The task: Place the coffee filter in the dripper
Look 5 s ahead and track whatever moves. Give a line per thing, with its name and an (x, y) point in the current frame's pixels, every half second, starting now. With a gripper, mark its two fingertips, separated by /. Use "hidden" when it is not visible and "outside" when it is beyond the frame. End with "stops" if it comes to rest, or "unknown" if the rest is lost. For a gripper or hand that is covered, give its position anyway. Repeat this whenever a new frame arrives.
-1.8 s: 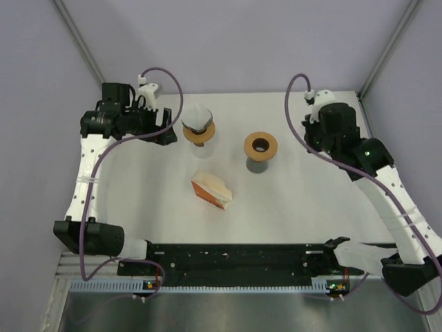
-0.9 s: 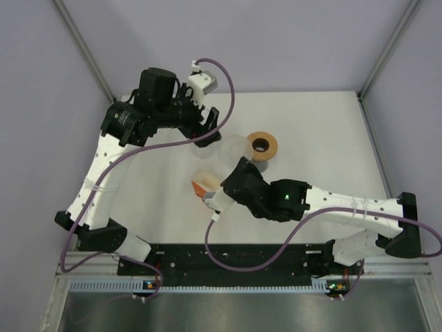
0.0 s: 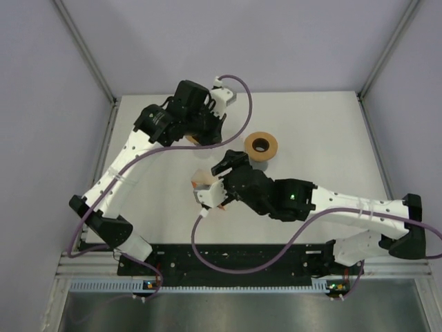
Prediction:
clear glass dripper: (221, 148) (231, 127) (238, 120) (244, 122) (254, 126) (260, 131) (260, 134) (260, 138) (262, 139) (261, 137) (259, 136)
robot's left gripper: (219, 139)/(219, 139) (219, 120)/(219, 120) (230, 121)/(230, 121) (237, 124)/(237, 124) (239, 122)/(244, 121) (241, 124)/(248, 123) (246, 125)/(251, 125) (248, 133)/(251, 133) stops
robot's right gripper: (231, 169)/(228, 151) (254, 112)/(280, 100) (247, 121)/(258, 119) (257, 122)/(259, 122) (270, 127)/(270, 127) (272, 130)/(272, 130) (272, 134)/(272, 134) (272, 137)/(272, 137) (272, 136)/(272, 136) stops

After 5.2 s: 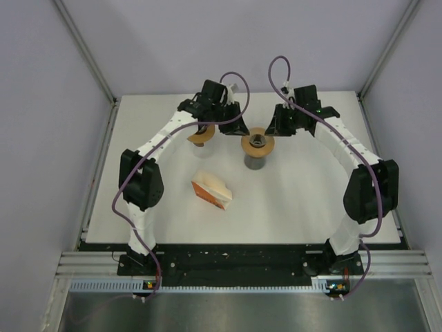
robot's left gripper: (246, 134)/(249, 133) (242, 129)/(249, 127) (223, 121)/(236, 127) (175, 143)/(191, 150) (175, 164)/(190, 170) (184, 169)/(193, 171) (189, 170)/(196, 171) (188, 168)/(195, 169) (189, 167)/(199, 168) (191, 172)/(199, 174) (192, 172)/(197, 173)
robot's right gripper: (266, 134)/(269, 134) (265, 125)/(274, 126) (256, 130)/(271, 122) (230, 191)/(233, 183) (228, 202)/(229, 199) (225, 204)/(226, 203) (225, 201)/(226, 200) (229, 200)/(230, 198) (222, 202)/(223, 200) (222, 201)/(223, 199) (221, 195)/(223, 193)

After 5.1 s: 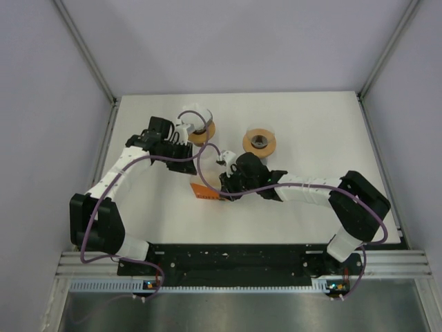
robot's left gripper: (193, 172)/(196, 173) (195, 173)/(195, 173) (195, 173)/(195, 173) (195, 173)/(195, 173) (194, 172)/(194, 172) (194, 172)/(194, 172) (194, 172)/(194, 172) (194, 172)/(194, 172) (194, 172)/(194, 172) (192, 160)/(200, 163) (199, 166)/(203, 169)

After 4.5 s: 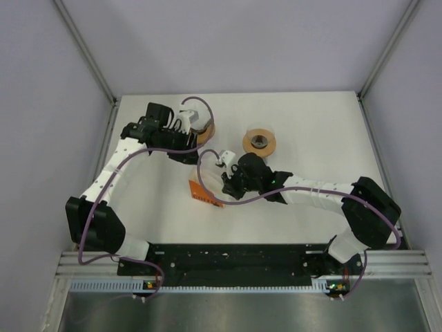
robot's left gripper: (193, 160)/(200, 163) (199, 166)/(204, 169) (199, 172)/(204, 177) (200, 174)/(205, 179) (200, 177)/(204, 181) (202, 179)/(202, 180) (201, 182)/(201, 182) (199, 179)/(199, 179) (198, 177)/(198, 177) stops
robot's right gripper: (222, 190)/(223, 190) (220, 190)/(220, 190) (219, 190)/(219, 190) (219, 192)/(219, 192) (219, 192)/(219, 192) (218, 192)/(218, 192) (216, 195)/(218, 192) (215, 197)/(221, 188) (216, 194)/(221, 185) (213, 183)/(218, 176) (209, 179)/(214, 173)

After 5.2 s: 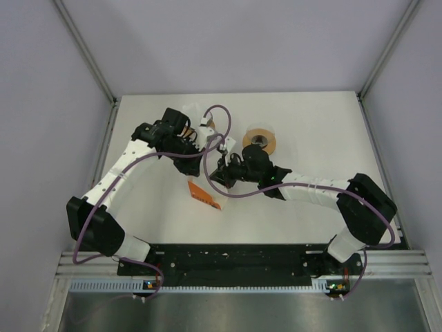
white paper coffee filter: (212, 178) (213, 177) (218, 173) (232, 153) (265, 122) (260, 129) (259, 130) (258, 130) (259, 132) stops
robot's left gripper: (199, 175)/(199, 175) (198, 168)/(202, 173) (196, 152)/(207, 164) (197, 149)/(208, 161) (196, 146)/(208, 158) (197, 147)/(209, 158) (198, 146)/(210, 157) (198, 146)/(211, 157) (198, 147)/(211, 157) (208, 136)/(223, 139) (229, 132)/(240, 129)
robot's right gripper: (209, 176)/(210, 176) (213, 176)/(213, 176) (218, 170)/(218, 170) (236, 143)/(236, 143) (269, 114)/(269, 114) (264, 123)/(265, 123) (263, 129)/(264, 128) (260, 113)/(271, 108) (260, 122)/(261, 122) (255, 136)/(255, 136) (254, 143)/(255, 143)

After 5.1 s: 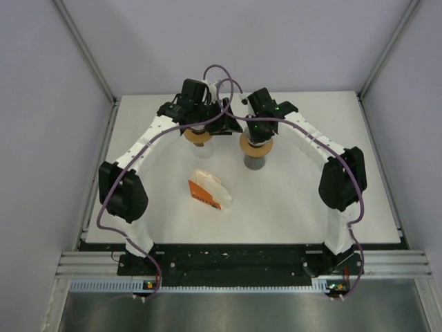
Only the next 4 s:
robot's left gripper: (232, 133)/(242, 130) (240, 137)/(245, 135) (243, 135)/(245, 135) (243, 135)/(244, 135) (241, 131)/(247, 129) (233, 122)/(244, 121) (178, 94)/(197, 94) (110, 133)/(130, 125) (115, 165)/(134, 157)
robot's right gripper: (254, 143)/(254, 143) (251, 143)/(251, 142) (251, 142)/(252, 142) (258, 133)/(261, 132) (259, 131)/(263, 130) (264, 123)/(274, 120) (309, 112)/(334, 115) (313, 137)/(338, 141) (314, 149)/(338, 154)

